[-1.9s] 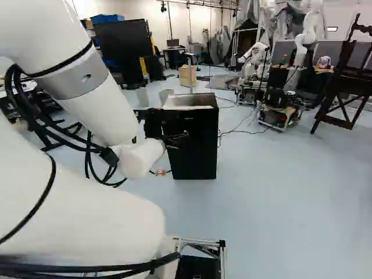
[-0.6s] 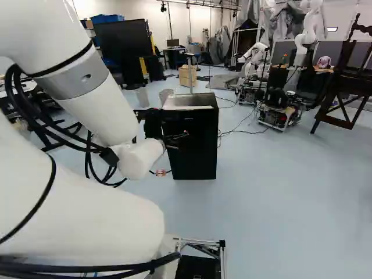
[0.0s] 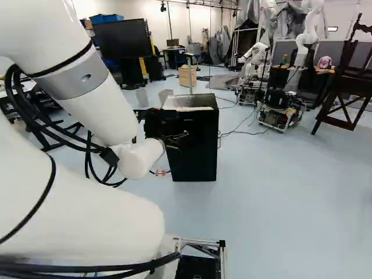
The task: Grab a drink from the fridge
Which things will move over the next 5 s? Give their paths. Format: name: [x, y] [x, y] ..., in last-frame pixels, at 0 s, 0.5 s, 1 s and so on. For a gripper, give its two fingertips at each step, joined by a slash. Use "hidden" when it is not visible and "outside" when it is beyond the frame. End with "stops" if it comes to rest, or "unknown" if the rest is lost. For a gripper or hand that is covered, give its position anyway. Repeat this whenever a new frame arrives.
black mini fridge door: [192, 146] [191, 148] [192, 150] [195, 153] [198, 154] [202, 156] [207, 157] [215, 158] [218, 159] stops
black gripper with orange fingertips: [187, 132]/[159, 126] [187, 132]/[159, 126] [187, 132]/[159, 126] [187, 132]/[159, 126] [187, 132]/[159, 126] [187, 132]/[159, 126] [187, 132]/[159, 126] [187, 132]/[159, 126] [186, 131]/[158, 125] [183, 130]/[155, 123] [180, 128]/[153, 122]

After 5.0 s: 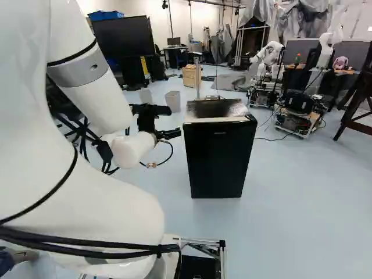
black gripper with orange fingertips: [180, 128]/[153, 122] [177, 127]/[152, 121] [177, 130]/[152, 122] [176, 135]/[154, 127] [176, 137]/[157, 129] [178, 139]/[161, 129] [180, 140]/[166, 129] [183, 141]/[171, 128] [187, 139]/[175, 127] [190, 139]/[179, 127] [192, 139]/[181, 126]

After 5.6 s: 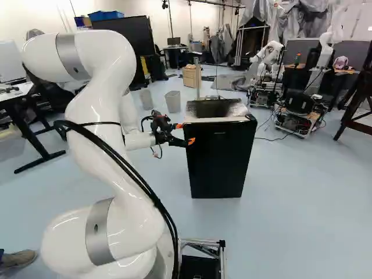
black mini fridge door: [219, 159] [219, 160] [220, 163] [221, 167] [224, 171] [227, 174] [230, 176] [235, 179] [239, 181] [241, 183] [242, 183]
black gripper with orange fingertips: [195, 138]/[184, 125] [198, 139]/[185, 126] [202, 144]/[192, 130] [207, 150]/[197, 135] [211, 158]/[203, 141] [217, 166]/[209, 147] [223, 174]/[216, 153] [230, 184]/[226, 160] [239, 192]/[237, 166] [245, 194]/[243, 167] [249, 193]/[248, 165]

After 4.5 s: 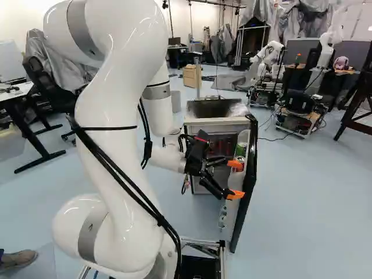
black mini fridge door: [241, 183] [242, 183] [246, 184] [252, 185] [260, 186] [268, 186] [273, 185] stops
black gripper with orange fingertips: [245, 194]/[243, 167] [249, 193]/[248, 165] [254, 192]/[255, 163] [261, 191]/[263, 162] [270, 190]/[274, 161] [279, 189]/[286, 161] [286, 187]/[291, 159] [288, 183]/[287, 155] [286, 178]/[278, 151] [275, 169]/[260, 145] [263, 158]/[243, 139]

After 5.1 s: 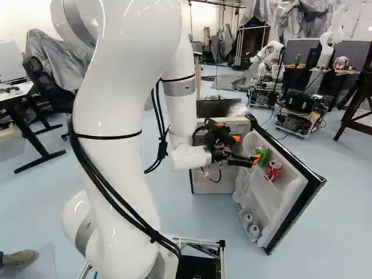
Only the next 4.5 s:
black gripper with orange fingertips: [260, 155]/[240, 138] [249, 146]/[226, 135] [236, 142]/[211, 135] [231, 145]/[206, 139] [226, 148]/[201, 143] [221, 151]/[196, 147] [218, 153]/[195, 151] [217, 156]/[195, 154] [218, 158]/[197, 156] [218, 159]/[198, 157]

